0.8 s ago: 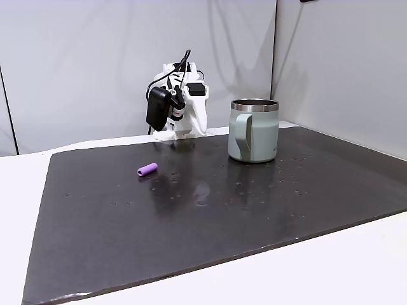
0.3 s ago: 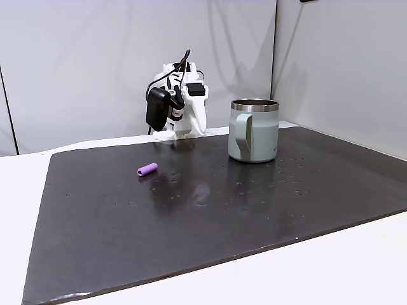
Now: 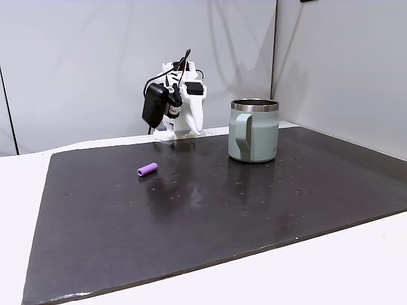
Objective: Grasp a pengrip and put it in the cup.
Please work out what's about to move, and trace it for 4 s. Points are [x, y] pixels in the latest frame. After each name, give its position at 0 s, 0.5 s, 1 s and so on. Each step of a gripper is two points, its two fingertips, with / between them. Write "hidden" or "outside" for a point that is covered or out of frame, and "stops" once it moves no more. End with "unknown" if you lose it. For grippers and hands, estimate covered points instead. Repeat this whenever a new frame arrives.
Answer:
purple pen grip: [148, 170] [148, 170] [148, 170] [148, 170] [148, 170] [142, 168] [160, 146] [196, 110] [236, 84]
white robot gripper: [197, 133]/[200, 132] [177, 109]/[180, 109] [151, 114]/[156, 112] [146, 143]/[157, 144] [143, 165]/[158, 170] [141, 167]/[148, 171] [158, 145]/[165, 148] [194, 109]/[200, 111] [234, 83]/[240, 84]

